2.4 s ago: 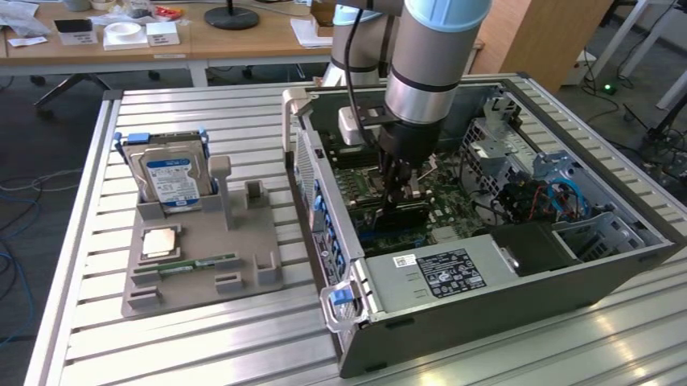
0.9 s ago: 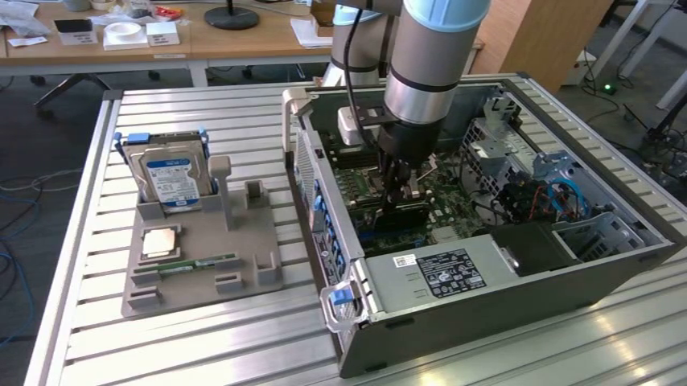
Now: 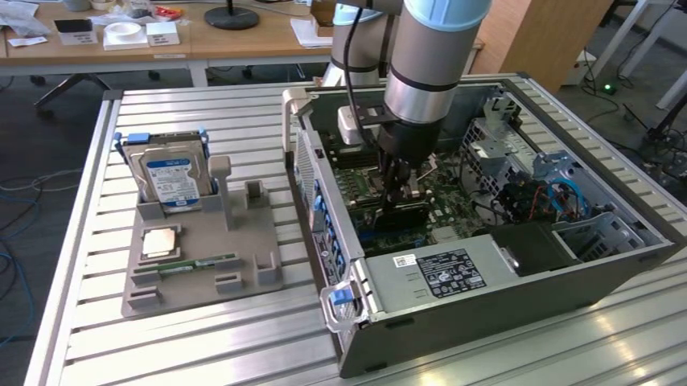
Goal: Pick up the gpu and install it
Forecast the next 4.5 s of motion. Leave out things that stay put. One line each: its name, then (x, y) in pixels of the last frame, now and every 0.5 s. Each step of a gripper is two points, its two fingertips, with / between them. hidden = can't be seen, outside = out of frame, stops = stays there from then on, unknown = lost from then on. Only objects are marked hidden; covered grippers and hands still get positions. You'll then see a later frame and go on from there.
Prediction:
gripper: (388, 205)/(388, 206) (390, 199)/(390, 200) (391, 199)/(391, 200) (393, 199)/(393, 199) (394, 199)/(394, 199) (394, 199)/(394, 199) (395, 197)/(395, 197) stops

